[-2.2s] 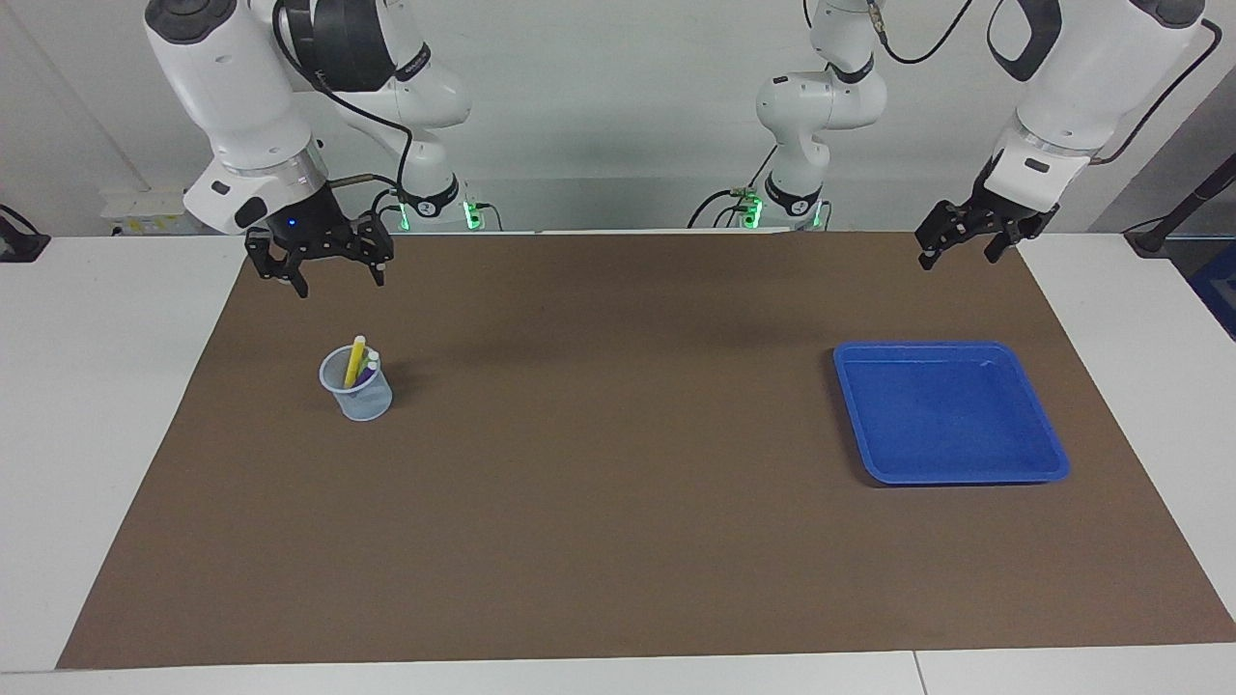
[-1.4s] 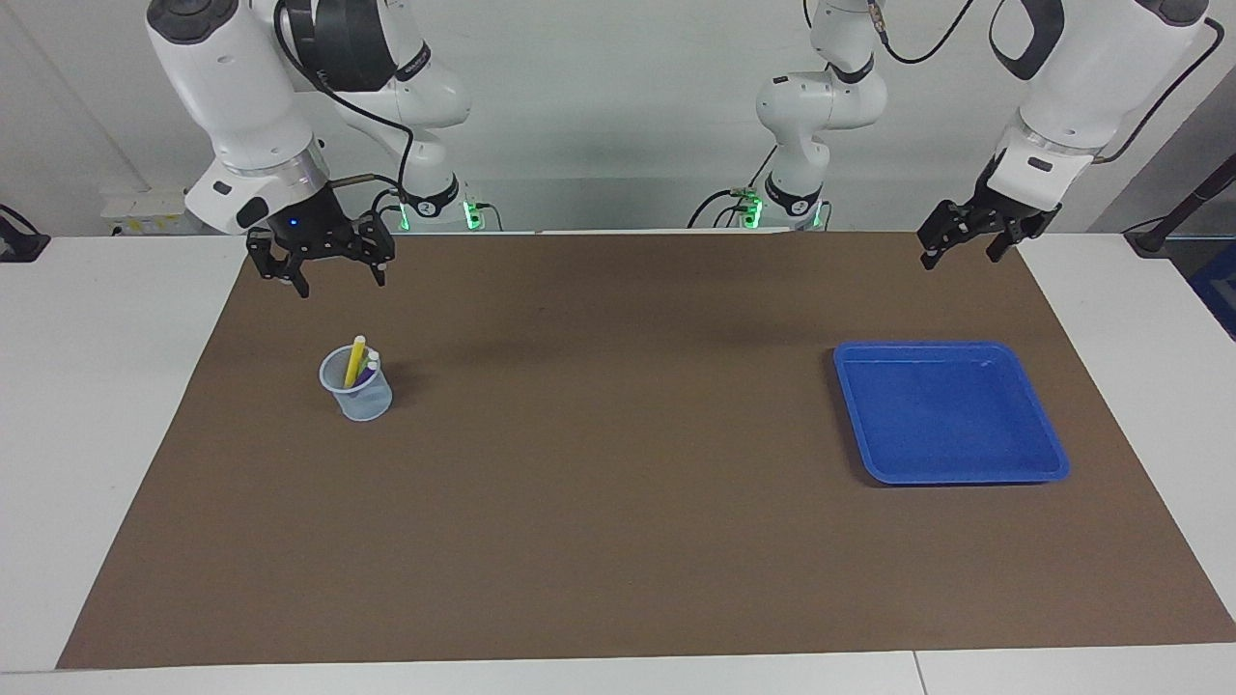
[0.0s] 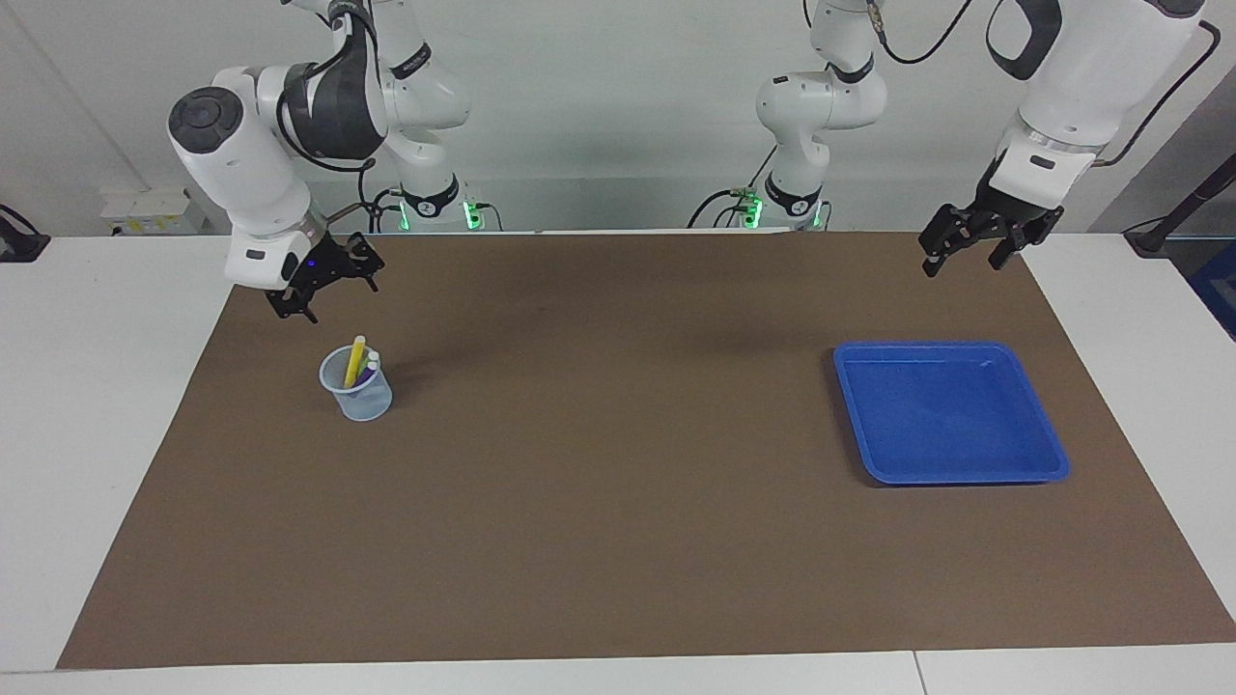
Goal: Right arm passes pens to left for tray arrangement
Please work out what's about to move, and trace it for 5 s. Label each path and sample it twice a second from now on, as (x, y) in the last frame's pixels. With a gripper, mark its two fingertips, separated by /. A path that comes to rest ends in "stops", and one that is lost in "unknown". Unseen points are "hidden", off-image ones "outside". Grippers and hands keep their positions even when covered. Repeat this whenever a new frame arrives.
yellow pen: (352, 371) (352, 371) (352, 371) (352, 371) (352, 371) (352, 371) (352, 371) (353, 372) (354, 371) (351, 366) (347, 340)
robot's left gripper: (933, 271)/(994, 263) (922, 270)/(981, 263) (914, 269)/(973, 263) (914, 269)/(973, 263) (916, 269)/(975, 263) (913, 269)/(972, 263) (909, 270)/(968, 265) (903, 269)/(963, 264) stops
robot's right gripper: (319, 319)/(373, 289) (334, 332)/(379, 295) (333, 346)/(372, 306) (332, 353)/(368, 317) (334, 357)/(368, 326) (341, 365)/(371, 338) (347, 363)/(369, 343) (355, 360)/(370, 347) (362, 360)/(370, 353) (349, 351)/(357, 343) (332, 323)/(342, 314)

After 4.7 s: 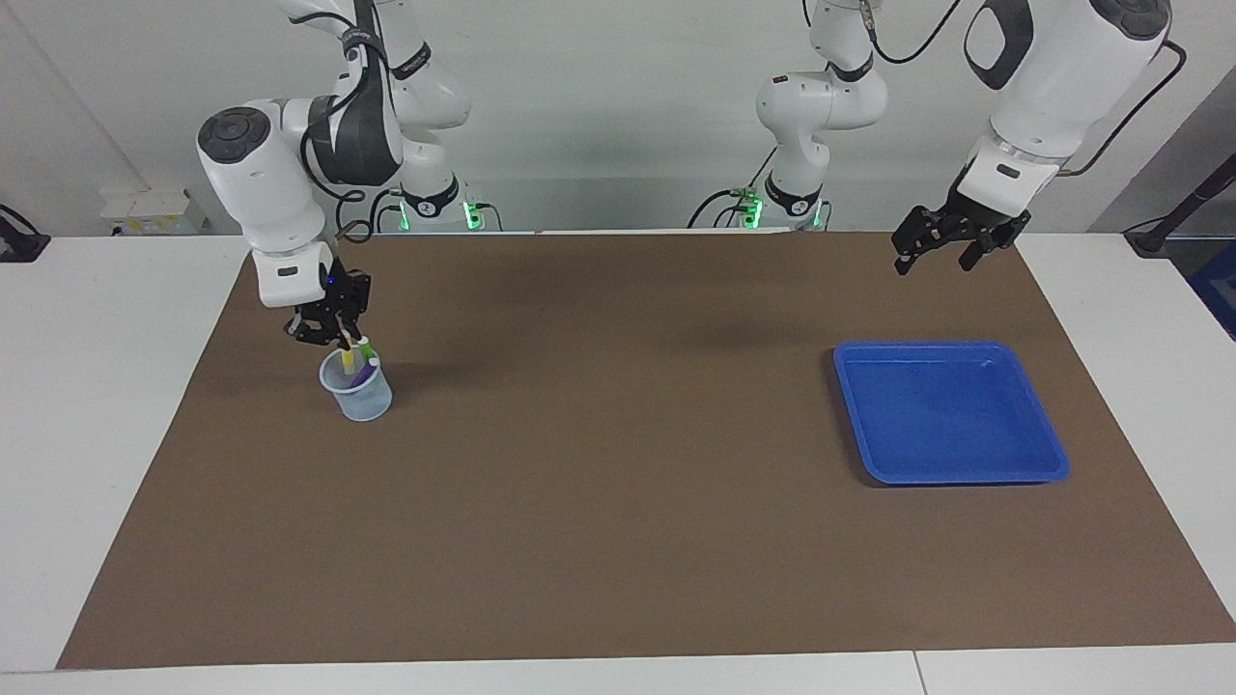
yellow pen: (350, 361) (346, 326) (497, 295) (604, 290) (690, 297) (718, 305) (754, 306) stops
robot's left gripper: (904, 269)/(963, 264) (896, 269)/(954, 265) (887, 267)/(942, 263) (854, 267)/(889, 257) (850, 285)/(856, 263) (834, 312)/(820, 282) (811, 318)/(795, 286) (789, 330)/(774, 299) (773, 331)/(763, 311) (767, 325)/(763, 318) (765, 319)/(762, 313)
robot's right gripper: (346, 346)/(355, 339) (345, 310)/(355, 302) (487, 291)/(499, 285) (589, 281)/(600, 277) (665, 289)/(676, 285) (694, 295)/(704, 291) (728, 297)/(738, 293) (733, 292)/(743, 288) stops

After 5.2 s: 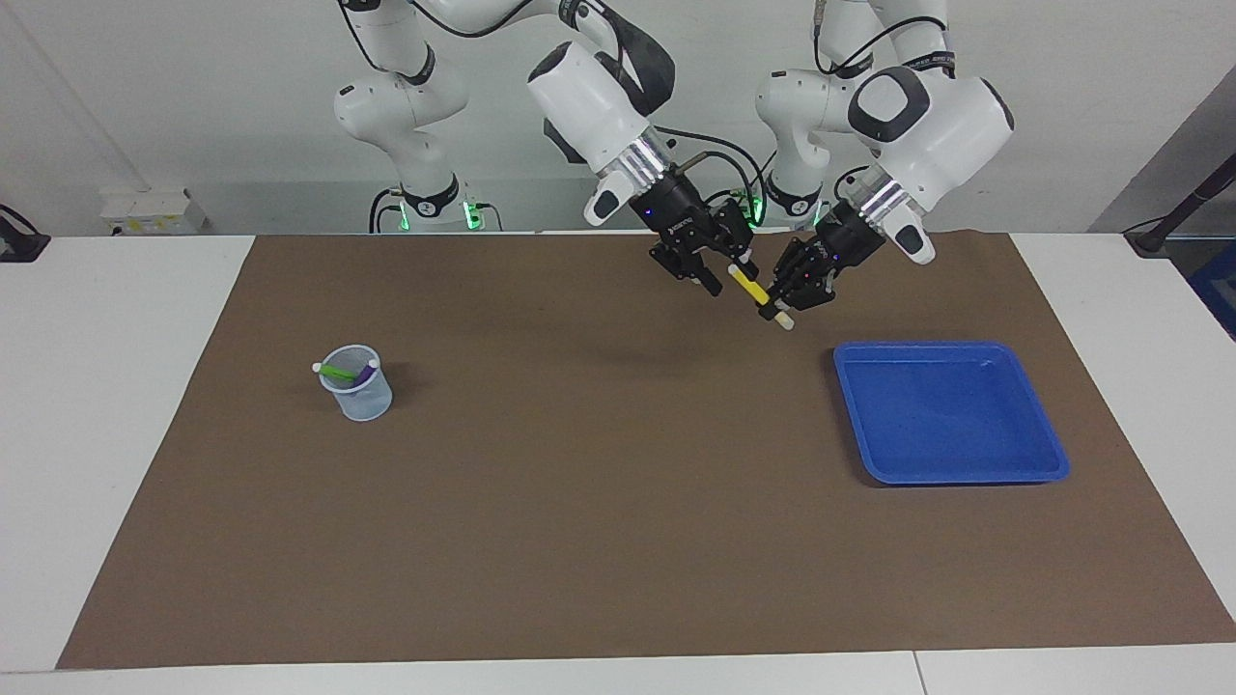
yellow pen: (761, 297) (757, 291) (786, 278) (812, 269) (852, 271) (896, 276) (908, 290) (906, 323) (912, 353) (906, 383) (899, 404)
robot's left gripper: (766, 316)/(763, 309) (762, 310)/(761, 303) (789, 296)/(790, 291) (808, 285)/(812, 281) (851, 287)/(858, 285) (892, 291)/(902, 290) (903, 305)/(914, 304) (901, 338)/(911, 337) (911, 367)/(920, 366) (902, 398)/(912, 397) (896, 418)/(905, 417)
robot's right gripper: (721, 292)/(755, 278) (643, 292)/(697, 280) (512, 297)/(570, 290) (347, 328)/(407, 305) (273, 350)/(327, 313) (285, 374)/(320, 329) (313, 379)/(331, 340) (322, 383)/(335, 348) (323, 379)/(331, 355) (326, 374)/(330, 360) (329, 371)/(333, 362)

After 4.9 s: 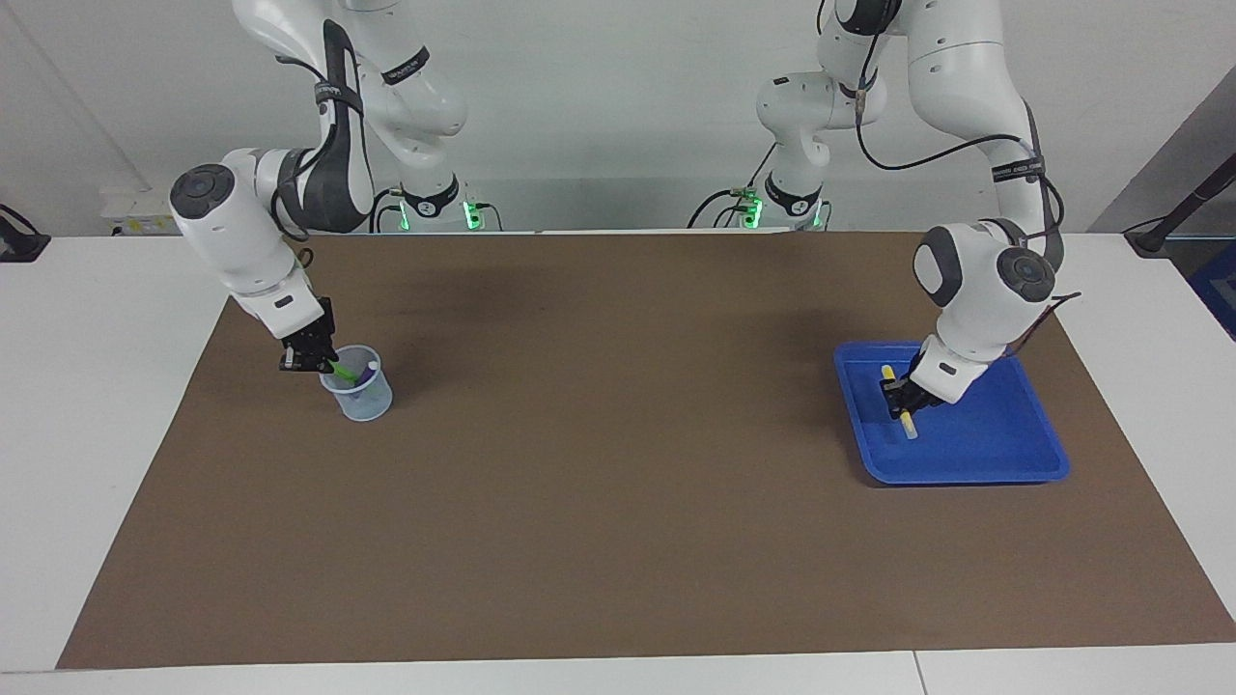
green pen: (348, 375) (349, 362) (358, 330) (422, 311) (521, 307) (585, 306) (637, 300) (663, 295) (675, 298) (683, 301) (689, 303)
robot's left gripper: (896, 416)/(906, 415) (891, 426)/(900, 425) (889, 427)/(906, 425) (881, 423)/(919, 418) (902, 389)/(943, 377) (890, 362)/(906, 335) (850, 367)/(846, 328) (790, 368)/(784, 327) (741, 358)/(735, 316) (719, 344)/(716, 303) (702, 336)/(701, 297)
robot's right gripper: (329, 372)/(333, 363) (322, 355)/(327, 345) (336, 318)/(342, 308) (398, 295)/(407, 287) (494, 284)/(504, 278) (570, 279)/(580, 274) (621, 271)/(631, 267) (637, 269)/(648, 265) (661, 272)/(672, 268) (672, 279)/(682, 275) (672, 280)/(682, 276)

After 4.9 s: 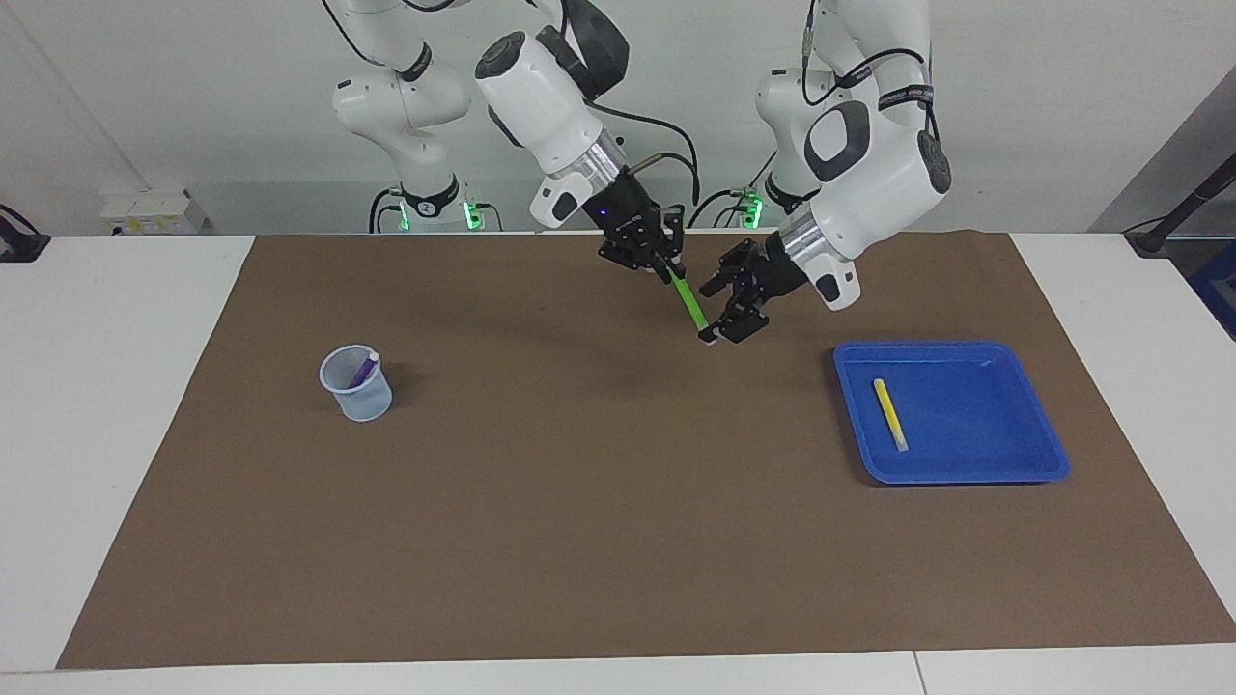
green pen: (689, 303) (689, 304) (691, 303) (691, 300) (697, 299) (735, 296) (816, 299) (902, 307) (948, 338) (948, 376) (937, 394)
robot's left gripper: (705, 338)/(704, 297) (694, 330)/(694, 302) (691, 326)/(691, 304) (688, 316)/(688, 307) (690, 315)/(690, 306) (726, 312)/(728, 304) (815, 303)/(821, 299) (910, 309)/(919, 308) (945, 347)/(955, 346) (942, 387)/(952, 386) (934, 405)/(944, 404)
robot's right gripper: (672, 279)/(682, 276) (672, 280)/(682, 276) (672, 280)/(682, 276) (668, 284)/(678, 280) (663, 283)/(687, 275) (614, 290)/(668, 272) (510, 291)/(567, 275) (410, 314)/(468, 293) (361, 344)/(413, 318) (355, 353)/(391, 337) (366, 351)/(395, 343)

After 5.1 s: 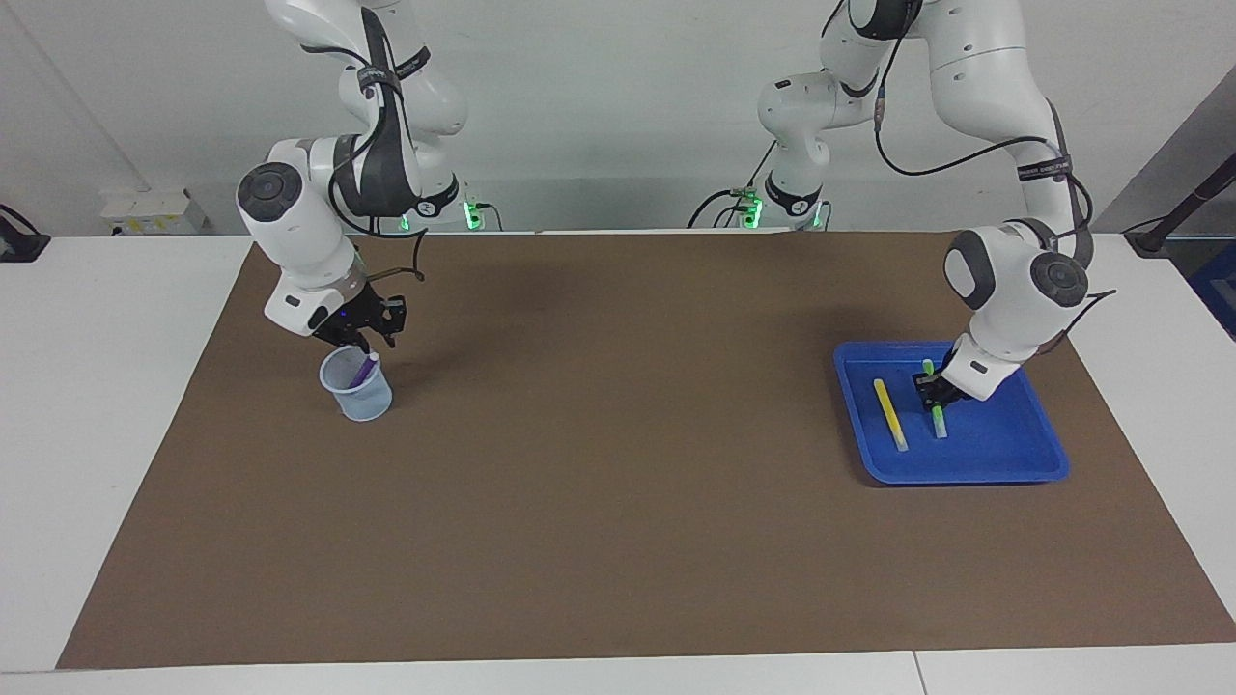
robot's left gripper: (929, 407)/(939, 406) (925, 408)/(937, 408) (912, 407)/(950, 406) (921, 398)/(958, 396) (930, 370)/(969, 367) (917, 348)/(955, 342) (891, 341)/(924, 329) (873, 329)/(894, 312) (841, 325)/(851, 305) (796, 331)/(802, 308) (794, 327)/(799, 300)
robot's right gripper: (368, 350)/(393, 344) (368, 355)/(392, 350) (368, 363)/(392, 357) (361, 360)/(396, 352) (353, 366)/(384, 358) (356, 370)/(385, 362) (363, 370)/(376, 367) (359, 375)/(379, 370) (357, 382)/(384, 374) (356, 380)/(380, 373) (355, 380)/(367, 376)

